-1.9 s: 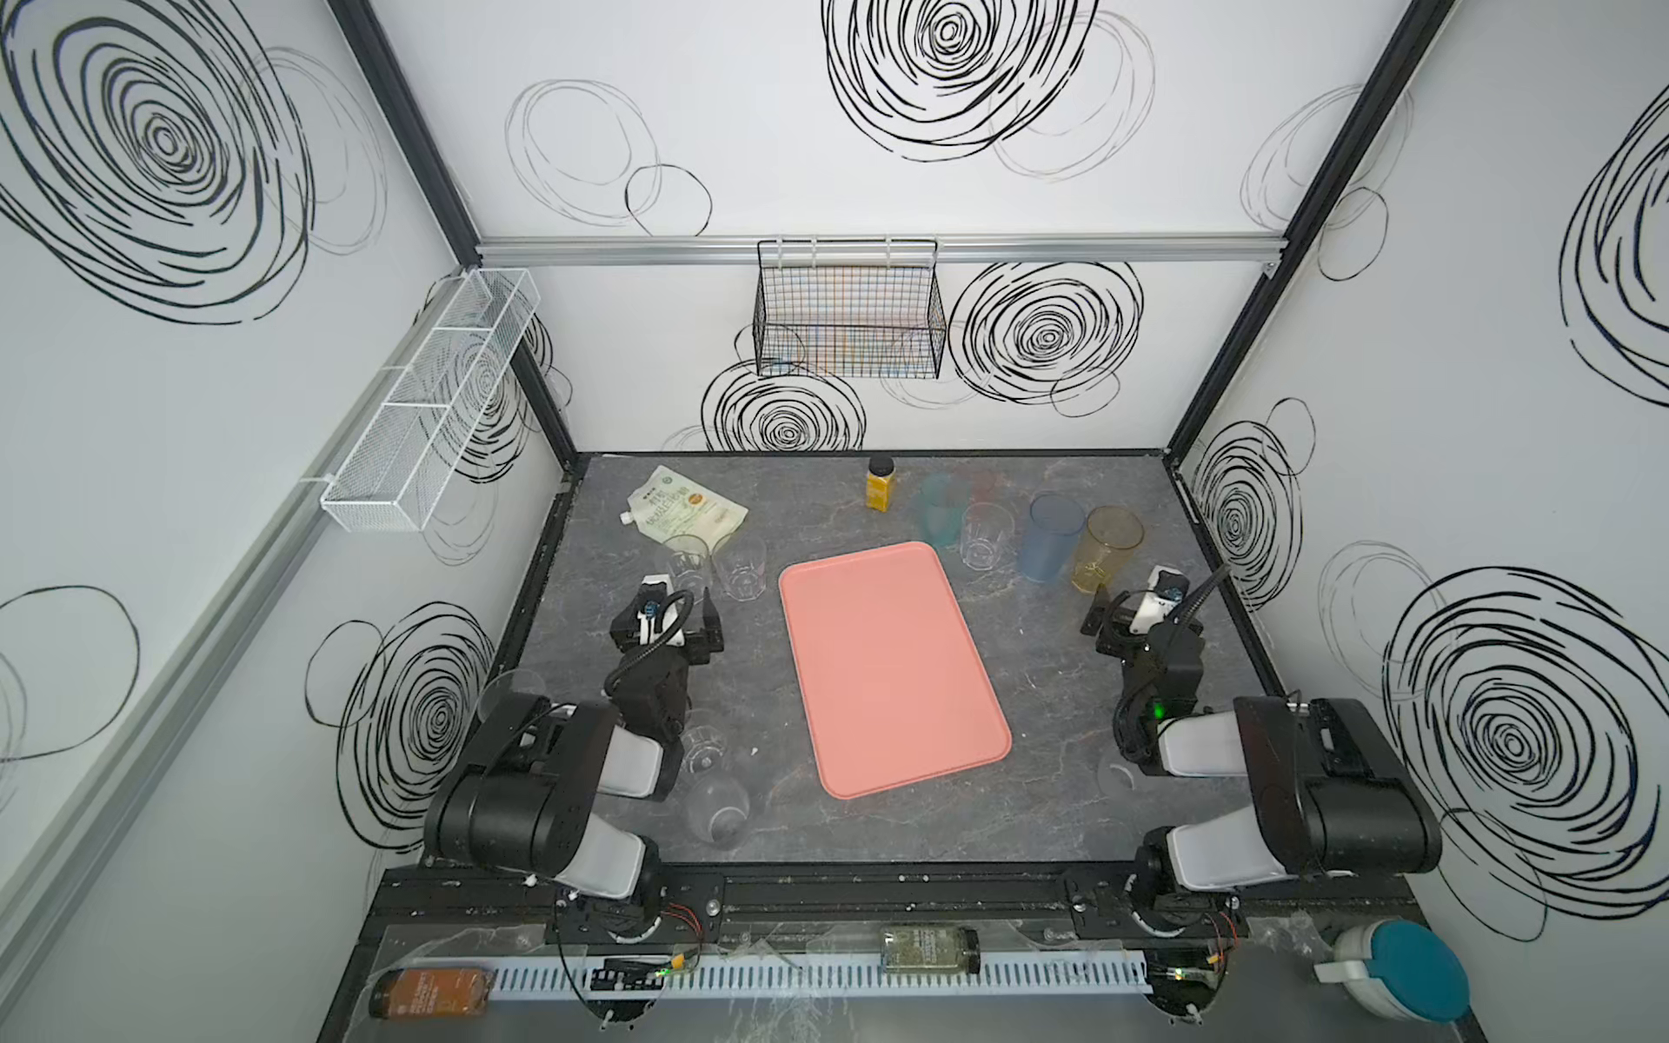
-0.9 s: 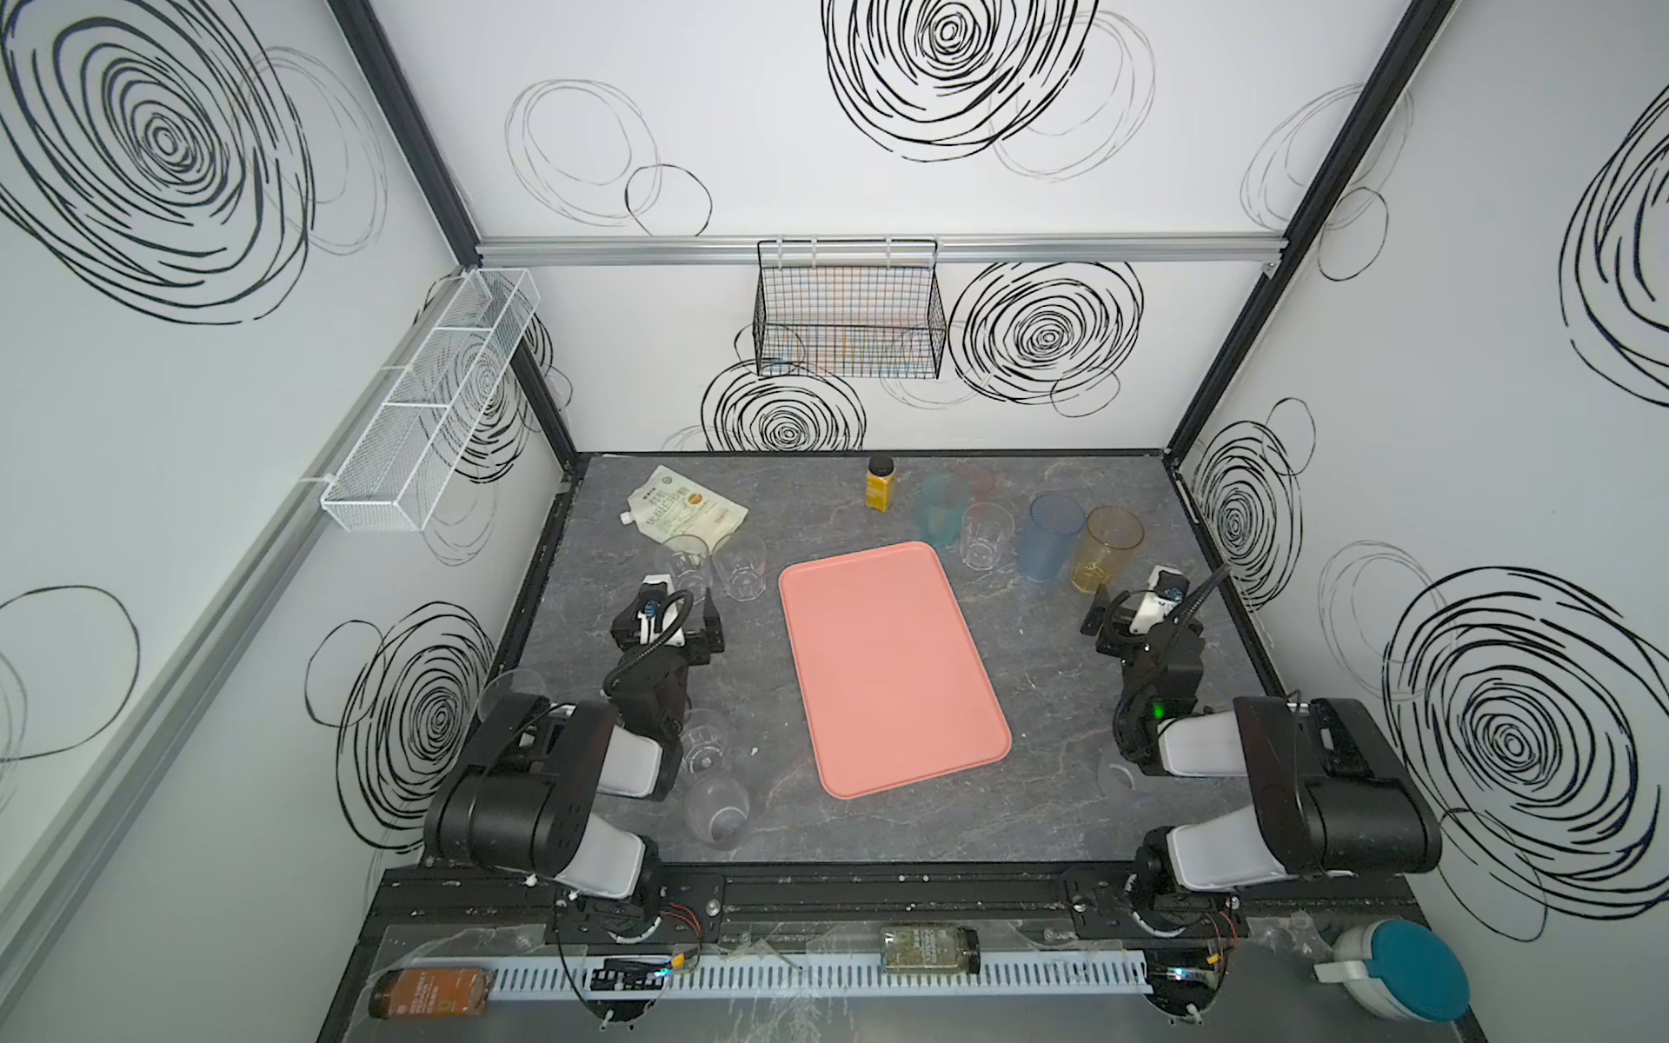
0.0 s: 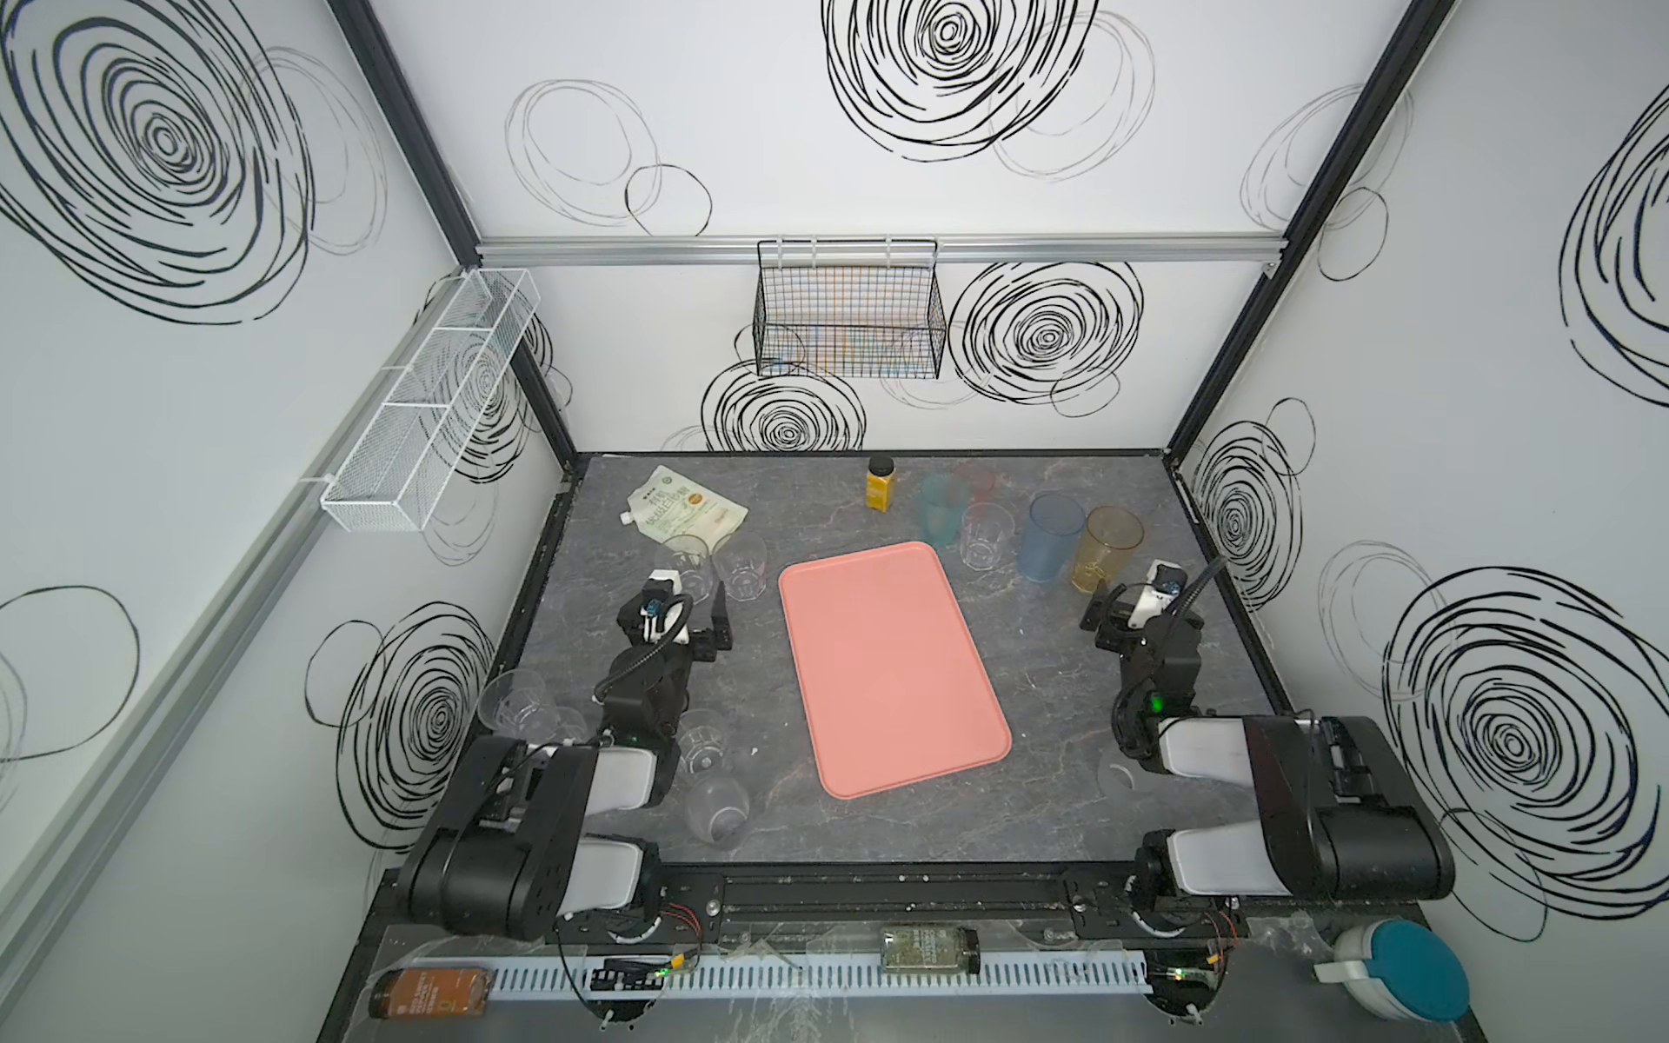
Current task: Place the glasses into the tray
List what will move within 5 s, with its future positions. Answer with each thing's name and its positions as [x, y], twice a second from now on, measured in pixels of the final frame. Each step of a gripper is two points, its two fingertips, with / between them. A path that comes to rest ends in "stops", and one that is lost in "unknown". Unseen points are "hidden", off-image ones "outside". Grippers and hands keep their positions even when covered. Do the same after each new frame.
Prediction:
pink tray: [892, 665] [892, 665] [892, 665] [892, 665] [892, 665] [892, 665] [893, 665] [903, 663] [922, 656] [940, 648] [955, 641]
left gripper: [642, 589]/[720, 584] [652, 548]/[731, 543] [670, 506]/[736, 520] [773, 600]/[804, 631] [867, 686]/[869, 731] [908, 720]/[909, 765] [880, 684]/[882, 731] [884, 714]/[885, 760] [872, 671]/[876, 715] [860, 629]/[867, 670] [853, 595]/[863, 634]
right gripper: [1098, 587]/[1168, 592] [1085, 528]/[1122, 518] [1045, 542]/[1054, 581] [989, 565]/[992, 603] [944, 584]/[941, 621] [942, 584]/[940, 621] [932, 583]/[929, 619] [933, 574]/[928, 611] [985, 578]/[975, 614] [1036, 581]/[1023, 618] [1082, 592]/[1067, 628]

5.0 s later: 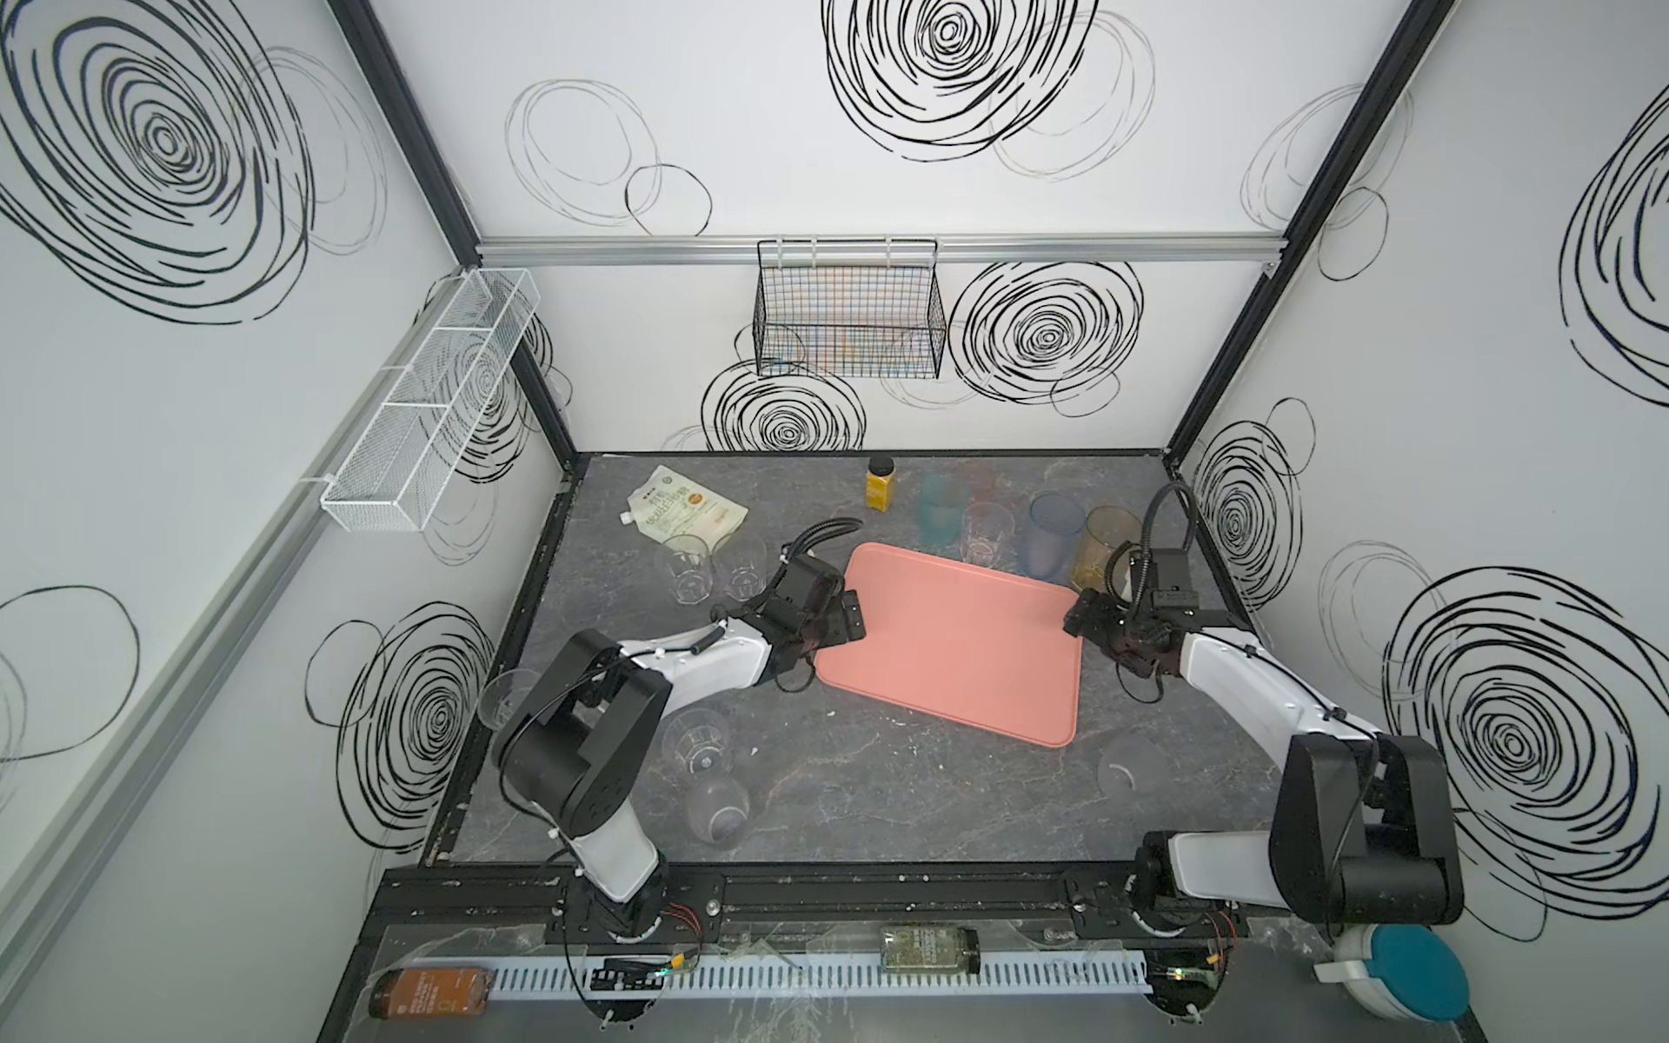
pink tray: [955, 641] [955, 641] [965, 665] [921, 660] stops
amber glass: [1103, 550] [1103, 550] [1103, 550] [1103, 550] [1103, 550] [1103, 550] [1103, 550] [1103, 550] [1105, 544] [1119, 546] [1039, 581]
left gripper: [853, 595]/[863, 634] [866, 602]/[874, 641] [874, 662]/[881, 707] [832, 662]/[842, 704] [824, 623]/[832, 670] [819, 585]/[821, 640] [860, 599]/[852, 660] [850, 595]/[845, 657] [848, 600]/[843, 663] [844, 600]/[838, 663] [823, 593]/[823, 650]
right gripper: [1082, 592]/[1067, 628] [1069, 605]/[1051, 639] [1061, 613]/[1046, 649] [1007, 608]/[996, 644] [1022, 574]/[1014, 610] [1118, 514]/[1100, 549] [1149, 512]/[1131, 540] [1137, 519]/[1122, 540] [1133, 523]/[1123, 538] [1140, 528]/[1132, 539] [1057, 557]/[1053, 568]

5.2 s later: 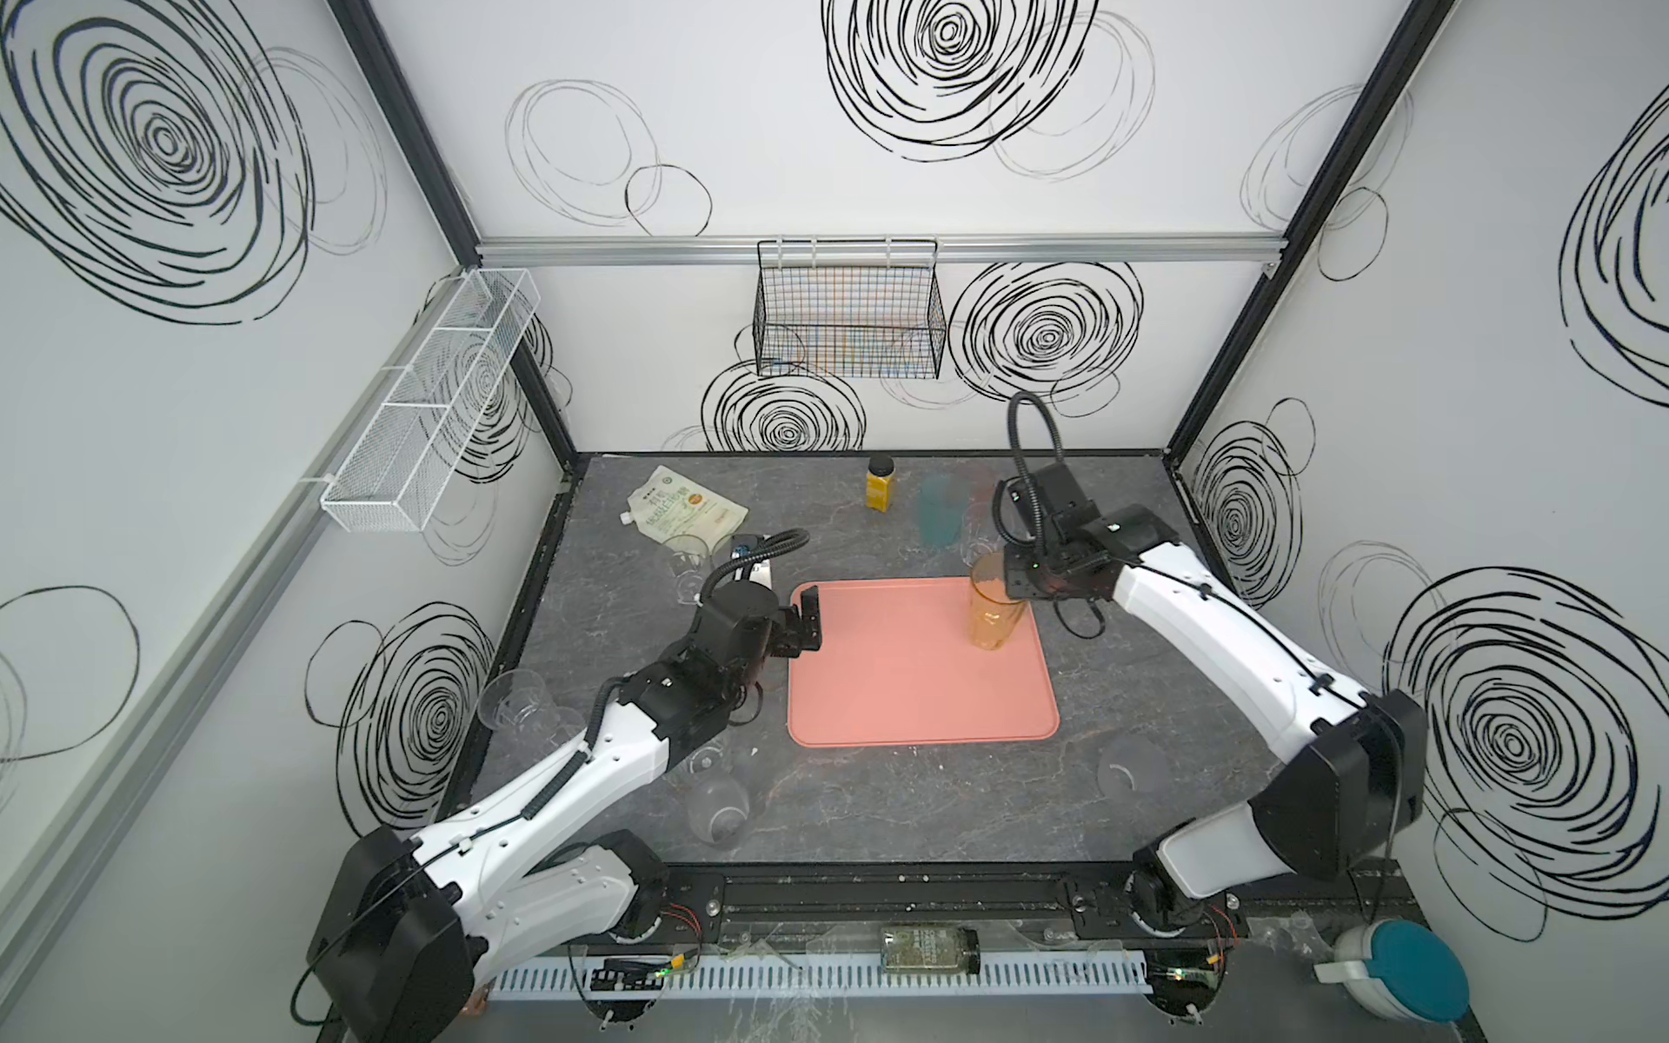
amber glass: [996, 597] [821, 589] [819, 584] stops
blue glass: [1048, 537] [1048, 537] [1048, 537] [1048, 537] [1048, 537] [1048, 537] [1048, 537] [1048, 537] [1048, 537] [1056, 529] [1004, 535]
left gripper: [814, 589]/[816, 644] [777, 595]/[780, 644] [772, 597]/[777, 647] [772, 597]/[777, 647] [774, 597]/[777, 648] [822, 617]/[818, 671] [902, 650]/[885, 707] [913, 657]/[894, 714] [906, 659]/[888, 717] [869, 631]/[856, 692] [815, 607]/[812, 666]
right gripper: [1014, 571]/[1012, 581] [834, 561]/[832, 571] [827, 555]/[824, 566] [818, 549]/[819, 564] [837, 514]/[842, 545] [945, 493]/[942, 526] [1098, 488]/[1082, 520] [1092, 506]/[1076, 530] [1083, 520]/[1074, 534] [1078, 514]/[1073, 527] [1021, 518]/[1017, 531]

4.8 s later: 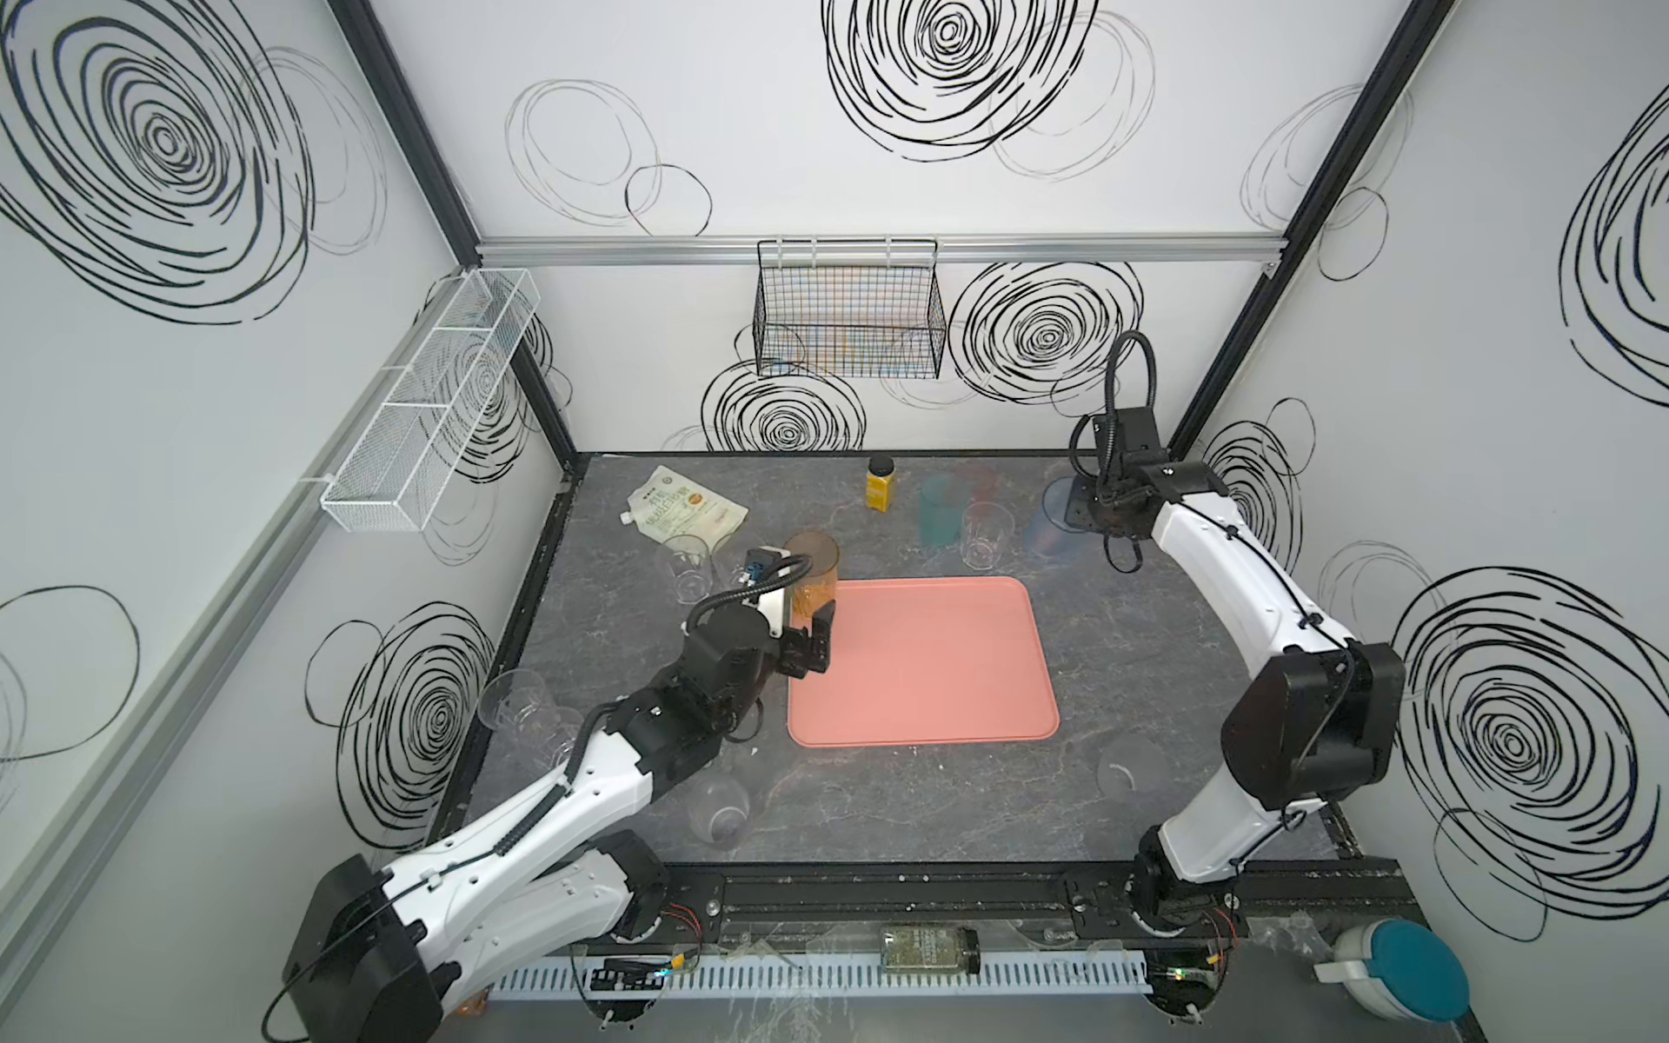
blue glass: [1061, 516] [939, 555] [889, 578] [872, 580] stops
left gripper: [832, 605]/[824, 668] [795, 610]/[798, 665] [797, 616]/[798, 671] [798, 618]/[798, 673] [798, 618]/[798, 673] [811, 624]/[809, 678] [850, 642]/[841, 695] [883, 659]/[870, 711] [887, 657]/[874, 707] [875, 633]/[862, 685] [826, 607]/[815, 664]
right gripper: [1077, 503]/[1072, 516] [957, 535]/[955, 548] [899, 551]/[899, 564] [881, 551]/[881, 564] [878, 545]/[879, 562] [893, 525]/[896, 552] [952, 482]/[948, 512] [980, 459]/[973, 489] [962, 477]/[959, 495] [954, 471]/[951, 484] [957, 510]/[956, 523]

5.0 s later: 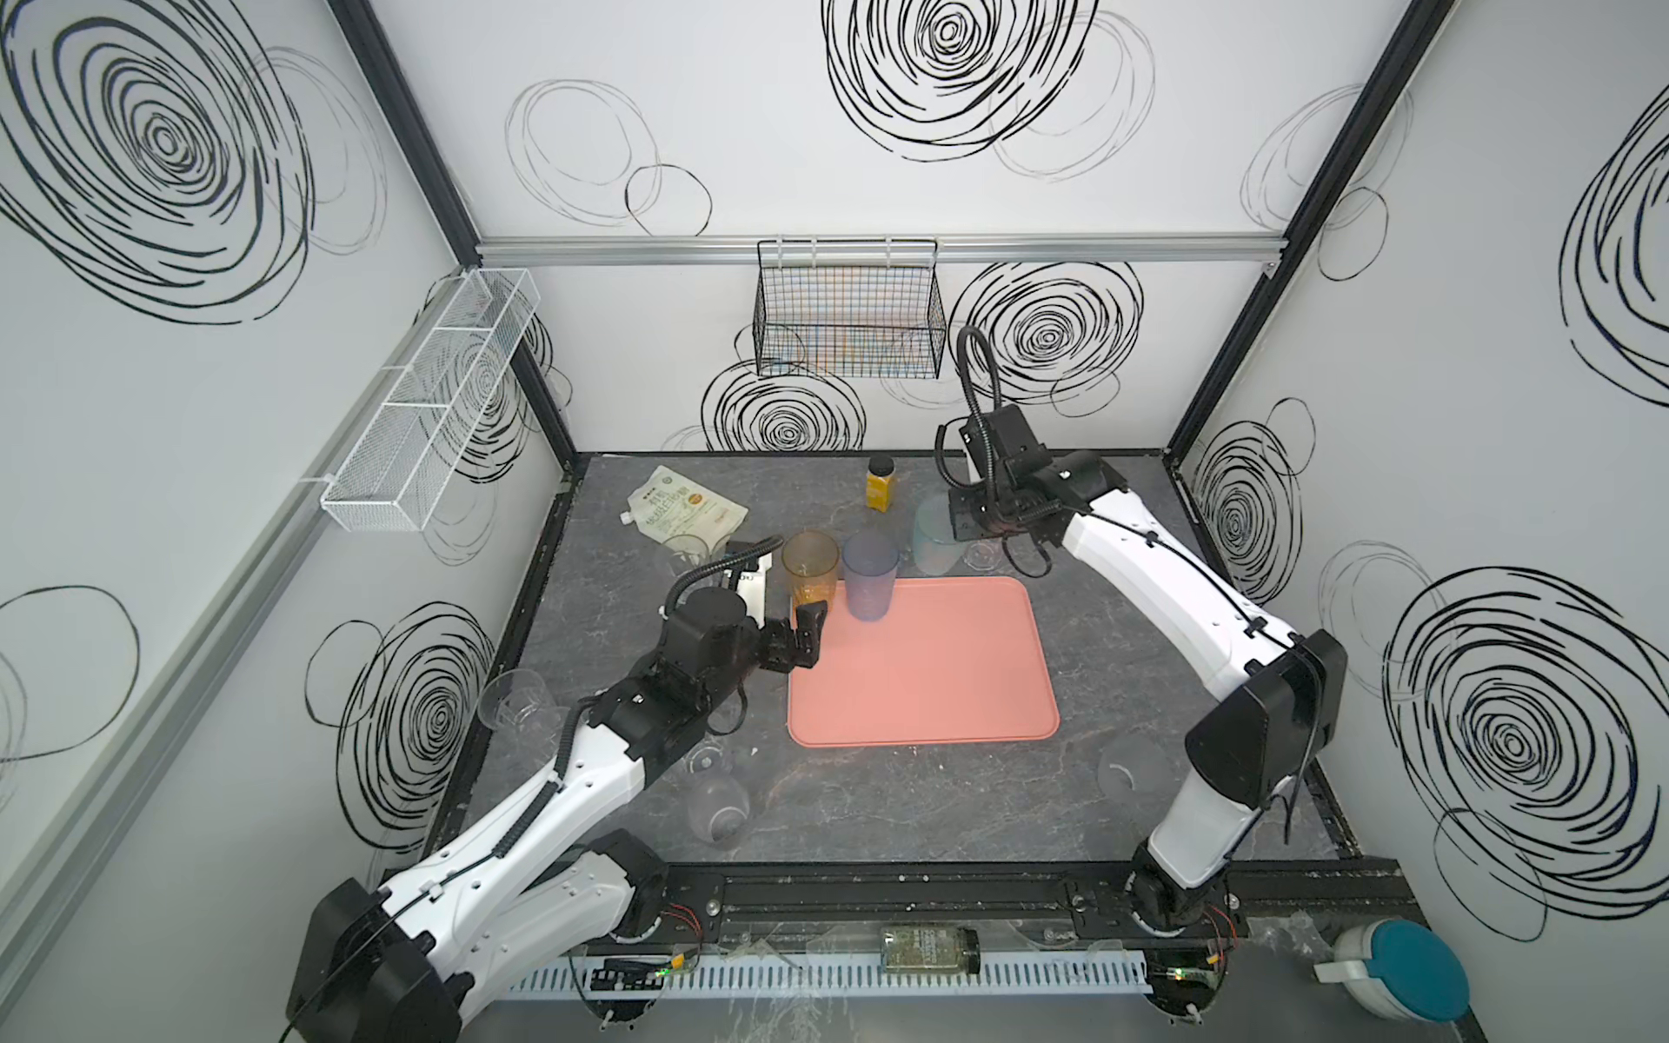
teal glass: [939, 535] [949, 593] [931, 592] [923, 579] stops
left gripper: [821, 605]/[811, 662] [863, 654]/[848, 711] [871, 660]/[853, 714] [868, 660]/[853, 714] [866, 662]/[853, 717] [869, 658]/[853, 715] [870, 661]/[851, 723] [786, 606]/[785, 662] [776, 607]/[776, 662] [792, 621]/[790, 673] [795, 625]/[793, 675]
right gripper: [957, 514]/[957, 527] [962, 567]/[962, 581] [944, 566]/[944, 579] [939, 555]/[939, 568] [936, 550]/[939, 574] [973, 542]/[975, 576] [1004, 570]/[1005, 609] [974, 558]/[976, 595] [991, 520]/[987, 554] [992, 494]/[987, 526] [993, 469]/[986, 495]

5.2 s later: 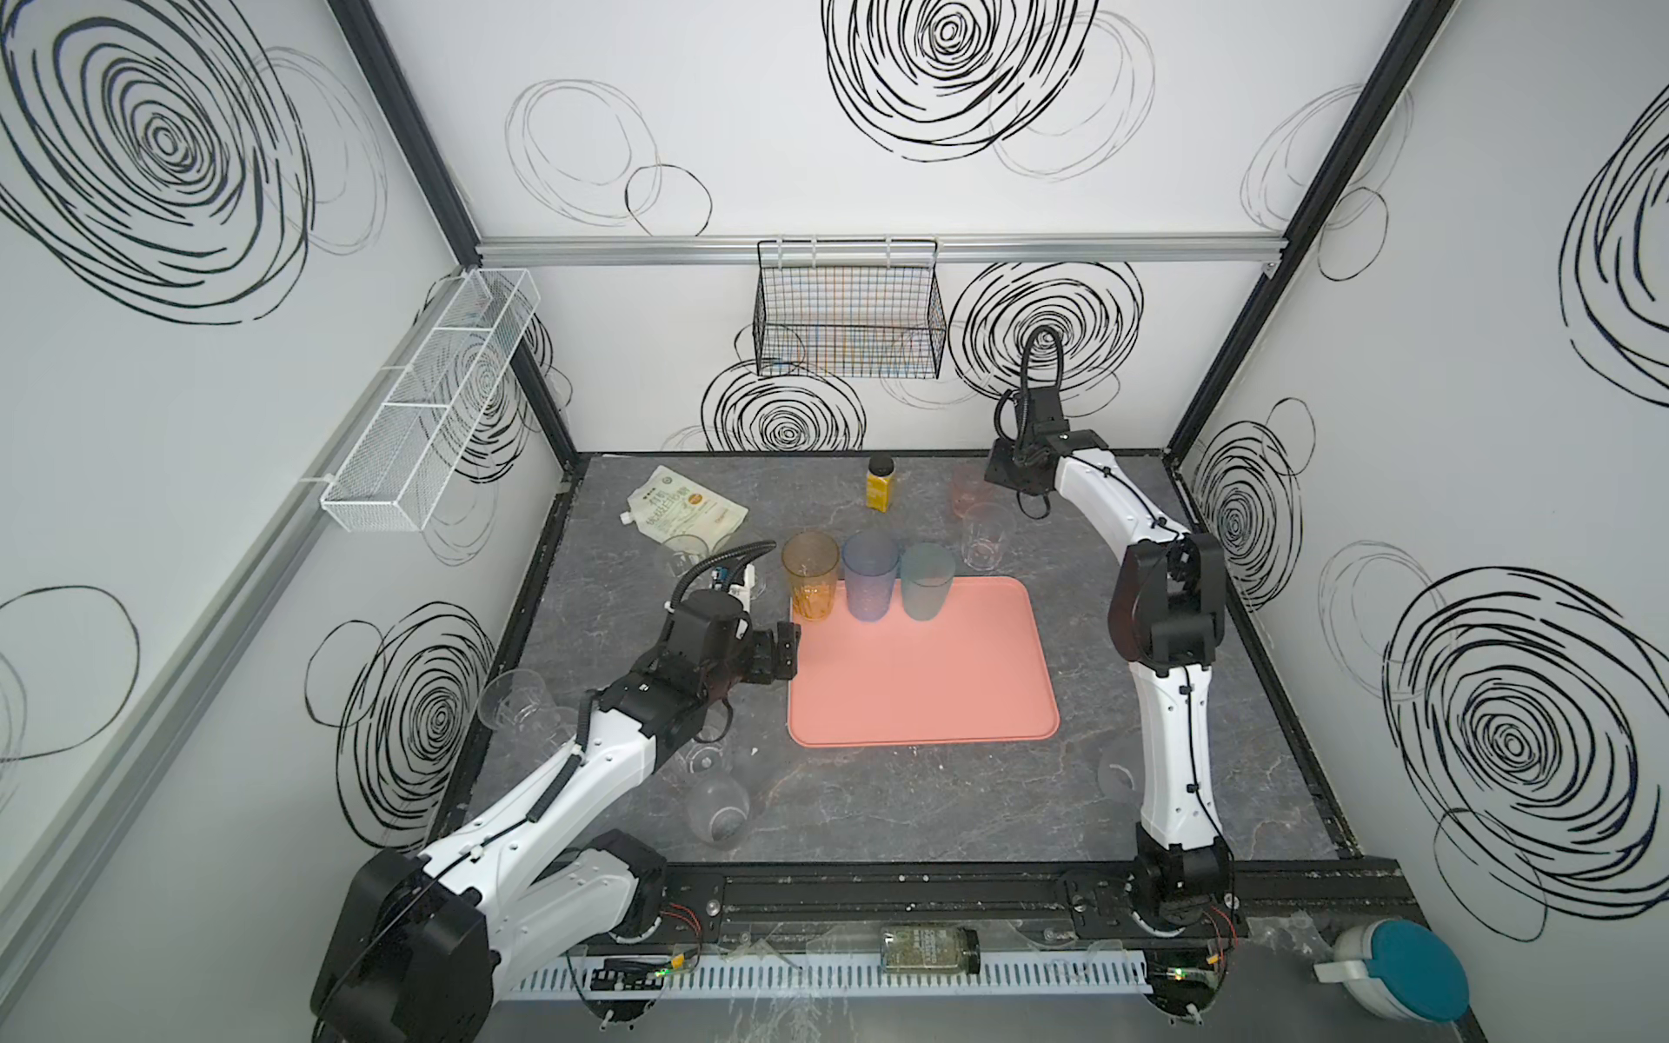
small pink glass: [968, 498] [964, 506] [980, 491] [1024, 492] [1003, 580] [989, 596] stops
left gripper: [795, 626]/[793, 675] [793, 624]/[791, 673] [803, 626]/[796, 676] [862, 652]/[846, 707] [894, 670]/[878, 724] [884, 662]/[872, 714] [876, 662]/[864, 714] [874, 660]/[861, 712] [857, 646]/[846, 701] [790, 610]/[794, 669] [777, 610]/[780, 662]
right gripper: [994, 459]/[986, 482] [984, 478]/[978, 494] [997, 473]/[991, 486] [1041, 485]/[1037, 498] [1017, 568]/[1016, 581] [999, 579]/[999, 592] [996, 568]/[996, 581] [994, 568]/[994, 581] [991, 557]/[993, 583] [996, 550]/[994, 581] [973, 568]/[975, 602]

